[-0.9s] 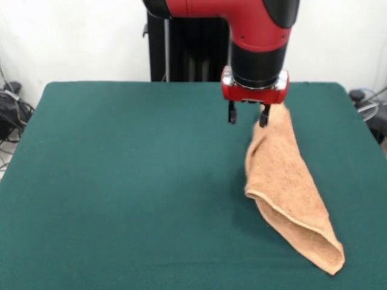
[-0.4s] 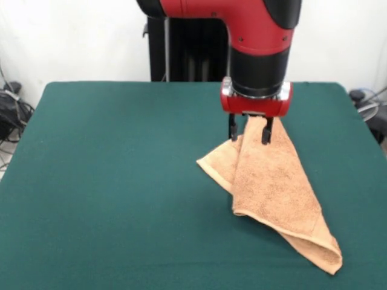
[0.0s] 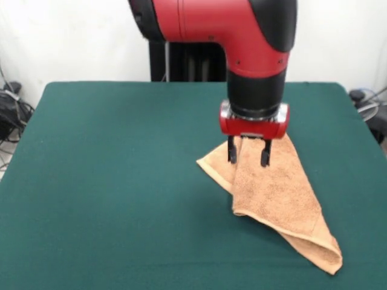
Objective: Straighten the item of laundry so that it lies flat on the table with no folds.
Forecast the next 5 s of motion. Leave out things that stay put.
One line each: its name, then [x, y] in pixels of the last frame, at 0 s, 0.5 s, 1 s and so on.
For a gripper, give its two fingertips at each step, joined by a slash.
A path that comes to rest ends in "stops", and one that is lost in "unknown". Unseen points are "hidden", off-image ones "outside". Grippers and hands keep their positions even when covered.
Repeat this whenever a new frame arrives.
orange towel: [275, 183] [275, 183] [277, 183] [283, 185] [292, 189] [289, 189] stops
gripper: [262, 163]/[238, 161] [241, 185]/[218, 182] [226, 178]/[205, 175] [243, 174]/[222, 172] [278, 163]/[255, 162] [281, 162]/[258, 161] [262, 170]/[240, 168] [248, 159]/[225, 157] [214, 160]/[190, 157] [199, 170]/[178, 167] [202, 170]/[182, 168]

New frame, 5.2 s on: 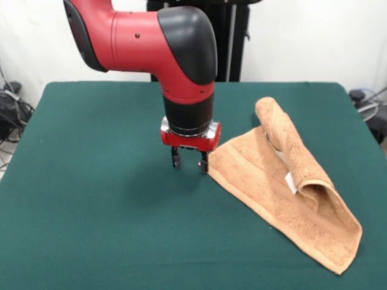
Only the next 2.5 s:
gripper: [202, 170]/[182, 168] [210, 165]/[190, 163] [222, 159]/[200, 157] [224, 161]/[203, 159] [232, 166]/[211, 165] [223, 169]/[212, 168]

